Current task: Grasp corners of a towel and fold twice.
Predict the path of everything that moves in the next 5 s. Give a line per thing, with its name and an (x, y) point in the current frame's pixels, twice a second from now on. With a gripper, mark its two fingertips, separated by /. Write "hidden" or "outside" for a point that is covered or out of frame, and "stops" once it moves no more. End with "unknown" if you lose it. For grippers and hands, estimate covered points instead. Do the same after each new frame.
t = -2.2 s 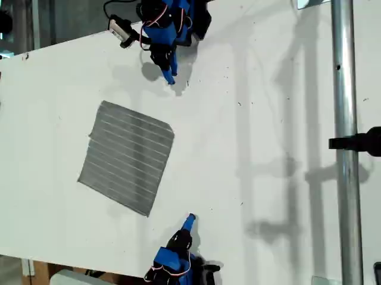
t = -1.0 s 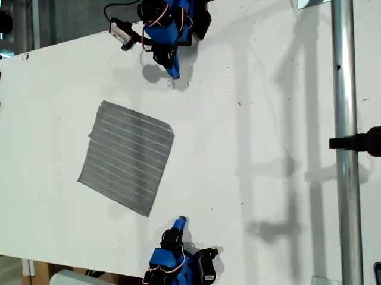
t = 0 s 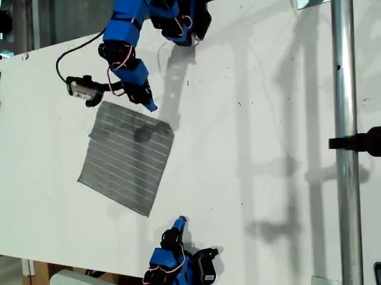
gray striped towel: (127, 157) (127, 157) (127, 157) (127, 157) (126, 156) (126, 156) (126, 156) (126, 156) (124, 156) (123, 156) (145, 156)
robot's left gripper: (183, 219)/(183, 218) (183, 219)/(183, 218) (183, 219)/(183, 218) (183, 219)/(183, 218) (164, 221)/(164, 221) (135, 211)/(135, 210) (129, 206)/(134, 193) (141, 207)/(145, 195) (142, 206)/(145, 196) (142, 205)/(143, 204) (162, 200)/(162, 200)
robot's right gripper: (151, 112)/(151, 112) (155, 130)/(147, 119) (157, 125)/(150, 113) (160, 126)/(159, 123) (161, 127)/(161, 126) (162, 128)/(162, 128) (162, 128)/(162, 128) (162, 128)/(162, 128) (162, 128)/(162, 128) (160, 128)/(160, 127) (171, 123)/(170, 123)

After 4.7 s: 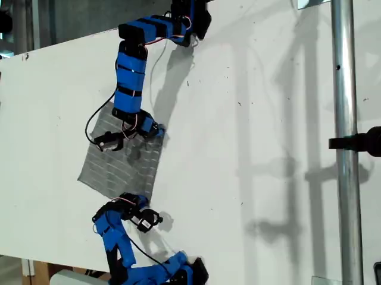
gray striped towel: (123, 156) (156, 156) (163, 157) (145, 157) (138, 156) (144, 155) stops
robot's left gripper: (145, 204)/(145, 203) (175, 200)/(176, 200) (191, 201)/(192, 200) (131, 197)/(131, 197) (123, 191)/(123, 190) (142, 186)/(142, 185) (145, 194)/(146, 189) (137, 209)/(138, 196) (148, 222)/(149, 215) (178, 212)/(179, 210) (182, 213)/(182, 212)
robot's right gripper: (161, 127)/(161, 127) (180, 121)/(180, 121) (195, 120)/(195, 120) (136, 120)/(136, 119) (129, 115)/(129, 115) (148, 116)/(148, 116) (151, 113)/(149, 110) (146, 100)/(144, 89) (150, 78)/(150, 64) (169, 75)/(173, 63) (159, 76)/(164, 64)

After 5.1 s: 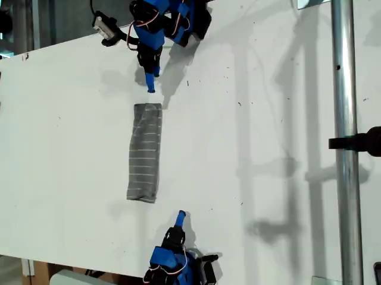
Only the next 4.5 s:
gray striped towel: (145, 153) (145, 153) (144, 155) (147, 154) (158, 137) (170, 125) (170, 140) stops
robot's left gripper: (182, 213)/(182, 212) (182, 213)/(183, 213) (182, 213)/(182, 213) (182, 213)/(182, 213) (182, 213)/(182, 213) (182, 213)/(182, 213) (182, 213)/(182, 213) (183, 214)/(183, 213) (186, 219)/(186, 218) (188, 219)/(189, 218)
robot's right gripper: (155, 79)/(160, 66) (153, 94)/(157, 77) (151, 105)/(156, 88) (149, 118)/(149, 116) (163, 88)/(163, 88) (158, 116)/(158, 115) (154, 144)/(155, 134) (141, 128)/(141, 127) (170, 80)/(170, 80) (173, 75)/(174, 73)

